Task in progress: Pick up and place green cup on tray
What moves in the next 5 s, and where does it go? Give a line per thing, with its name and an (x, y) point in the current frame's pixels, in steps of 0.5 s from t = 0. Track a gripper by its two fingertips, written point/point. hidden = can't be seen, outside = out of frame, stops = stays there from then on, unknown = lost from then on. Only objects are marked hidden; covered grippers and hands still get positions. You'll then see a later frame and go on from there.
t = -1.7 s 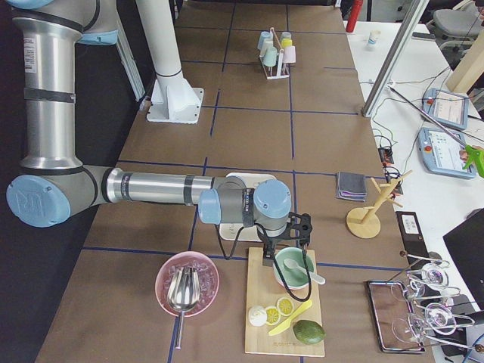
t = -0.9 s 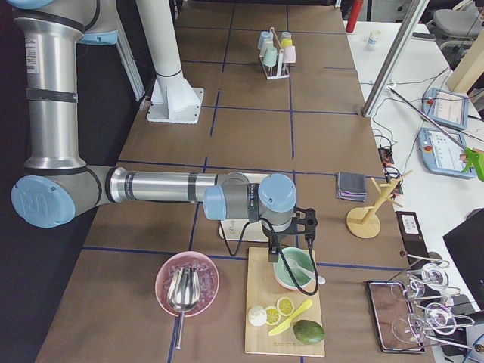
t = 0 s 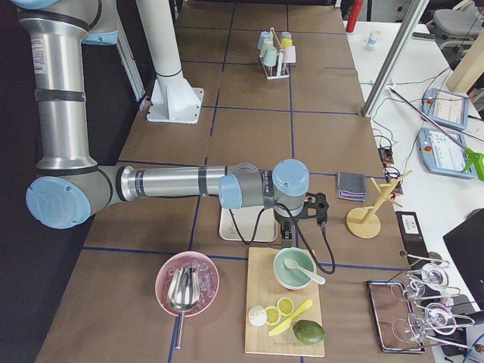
right gripper: (286, 248)/(286, 242) (268, 238)/(268, 232) (253, 234)/(254, 227) (246, 244)/(247, 236) (241, 250)/(242, 241) (237, 253)/(238, 243) (235, 252)/(236, 242) (234, 251)/(235, 241) stops

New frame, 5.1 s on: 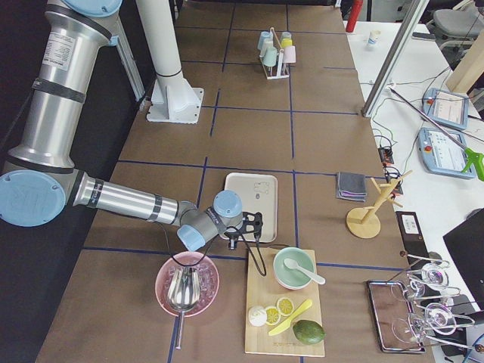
cream rectangular tray: (250, 207) (252, 206) (259, 191) (273, 167) (288, 137) (279, 117) (265, 101) (261, 101) (258, 103) stops
right gripper: (232, 247)/(233, 241) (233, 243)/(234, 239) (240, 230)/(241, 225) (254, 206)/(254, 202) (270, 171)/(271, 167) (265, 145)/(265, 141) (253, 123)/(254, 119) (249, 123)/(250, 119) (247, 124)/(248, 120) (251, 126)/(252, 121) (256, 123)/(257, 118)

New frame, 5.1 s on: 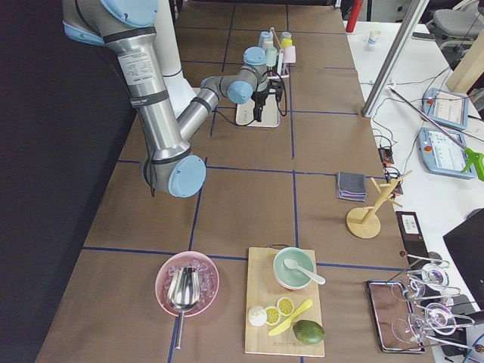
right gripper: (257, 122)/(258, 117) (267, 127)/(268, 123) (275, 135)/(275, 130) (276, 145)/(276, 140) (277, 155)/(277, 150) (278, 162)/(278, 157) (277, 165)/(277, 160) stops
left gripper: outside outside outside outside outside (280, 17)/(278, 11) (270, 33)/(270, 27) (267, 42)/(266, 35) (263, 50)/(263, 43) (264, 55)/(263, 47) (266, 58)/(265, 50)

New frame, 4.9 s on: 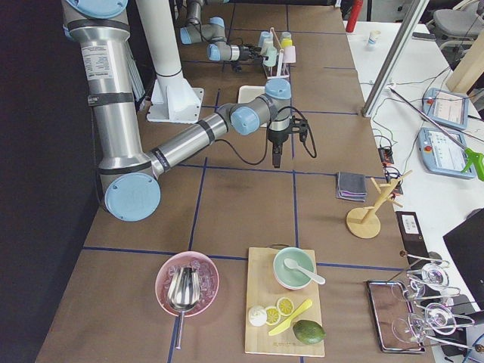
left gripper: (265, 57)/(265, 49) (269, 59)/(267, 50) (271, 61)/(269, 52) (272, 62)/(270, 53) (273, 62)/(271, 54) (273, 61)/(271, 54) (274, 60)/(272, 54) (274, 59)/(272, 54) (275, 58)/(273, 53) (275, 57)/(273, 51) (275, 54)/(272, 48)

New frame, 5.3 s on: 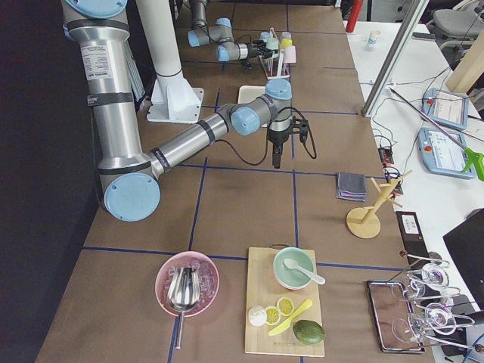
pale green cup: (272, 48) (271, 44) (271, 38) (273, 28) (274, 18) (272, 26) (270, 34) (270, 46) (271, 58) (270, 68) (270, 78)
left gripper: (275, 53)/(272, 47) (274, 49)/(272, 42) (274, 42)/(272, 36) (276, 31)/(274, 26) (278, 20)/(276, 14) (269, 28)/(276, 21) (263, 37)/(276, 28) (263, 49)/(276, 40) (263, 62)/(276, 52) (263, 73)/(276, 62) (263, 82)/(276, 72)

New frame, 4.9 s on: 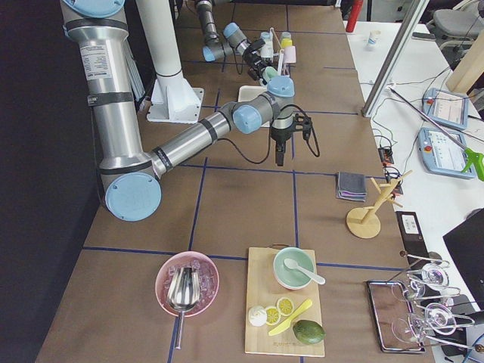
pale green cup: (270, 75) (270, 83) (269, 89) (268, 94) (268, 95) (268, 95) (267, 96) (266, 99) stops
right gripper: (280, 166)/(280, 161) (284, 174)/(284, 168) (289, 192)/(289, 186) (295, 209)/(295, 203) (296, 212)/(296, 206) stops
left gripper: (262, 79)/(275, 70) (263, 88)/(276, 77) (262, 95)/(274, 83) (262, 102)/(273, 89) (262, 103)/(273, 90) (262, 103)/(273, 90) (262, 104)/(273, 90) (261, 103)/(273, 91) (259, 103)/(274, 93) (263, 98)/(277, 89) (266, 94)/(280, 85)

